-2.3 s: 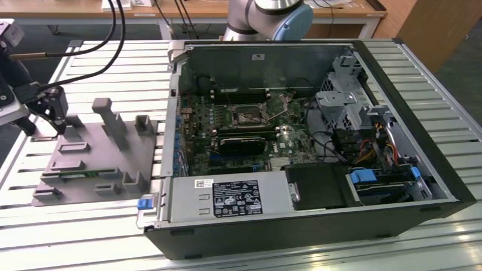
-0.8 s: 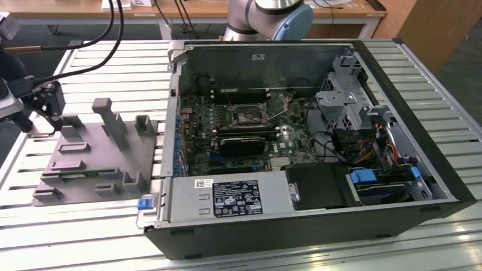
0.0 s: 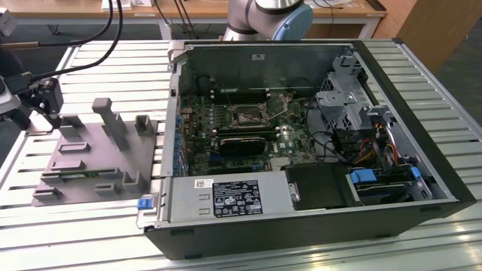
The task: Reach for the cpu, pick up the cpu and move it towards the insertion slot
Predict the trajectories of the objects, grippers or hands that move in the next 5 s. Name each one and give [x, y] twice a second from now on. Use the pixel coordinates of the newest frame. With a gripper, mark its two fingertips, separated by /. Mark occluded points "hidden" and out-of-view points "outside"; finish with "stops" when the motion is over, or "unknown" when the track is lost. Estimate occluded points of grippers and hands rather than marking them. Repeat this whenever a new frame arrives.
silver CPU chip: [38, 123] [37, 122] [36, 120] [34, 119] [32, 117] [30, 114] [27, 111] [24, 107] [20, 104] [16, 100] [13, 96]
gripper: [57, 125]/[31, 127] [56, 123]/[29, 125] [54, 121]/[27, 123] [53, 120]/[26, 121] [51, 118]/[24, 119] [49, 115]/[21, 116] [46, 112]/[19, 114] [44, 109]/[16, 111] [41, 106]/[12, 107] [38, 102]/[8, 103] [34, 97]/[4, 98]

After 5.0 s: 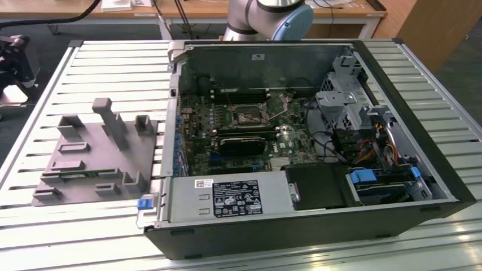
silver CPU chip: [13, 96] [8, 90] [4, 85] [1, 80] [2, 78] [6, 78] [11, 78] [16, 78] [20, 77] [24, 77] [28, 77]
gripper: [34, 97]/[4, 98] [29, 91]/outside [25, 86]/outside [21, 81]/outside [20, 78]/outside [27, 78]/outside [33, 78]/[1, 79] [38, 78]/[6, 79] [43, 78]/[11, 79] [47, 77]/[15, 79] [51, 77]/[19, 78]

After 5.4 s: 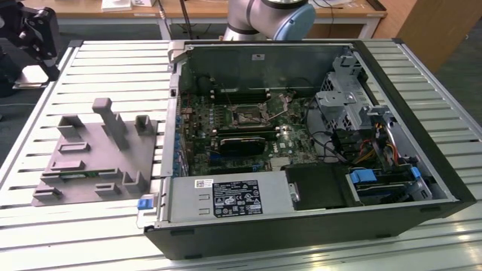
silver CPU chip: [32, 77] [35, 77] [39, 77] [42, 76] [46, 76] [49, 76] [53, 76] [56, 76] [59, 75] [62, 75] [66, 75]
gripper: [54, 77]/[22, 78] [57, 77]/[25, 78] [59, 77]/[28, 78] [63, 77]/[31, 78] [66, 77]/[35, 78] [71, 77]/[39, 78] [73, 77]/[42, 78] [76, 77]/[45, 78] [79, 77]/[48, 78] [82, 76]/[51, 78] [85, 76]/[54, 77]

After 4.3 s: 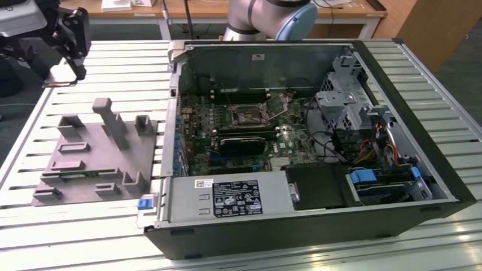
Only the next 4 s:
silver CPU chip: [61, 75] [64, 75] [67, 75] [70, 75] [73, 75] [76, 75] [79, 75] [82, 75] [85, 75]
gripper: [81, 76]/[50, 78] [84, 76]/[53, 78] [87, 76]/[56, 77] [90, 76]/[59, 77] [93, 76]/[62, 77] [96, 76]/[65, 77] [98, 76]/[68, 77] [101, 76]/[71, 77] [104, 76]/[74, 77]

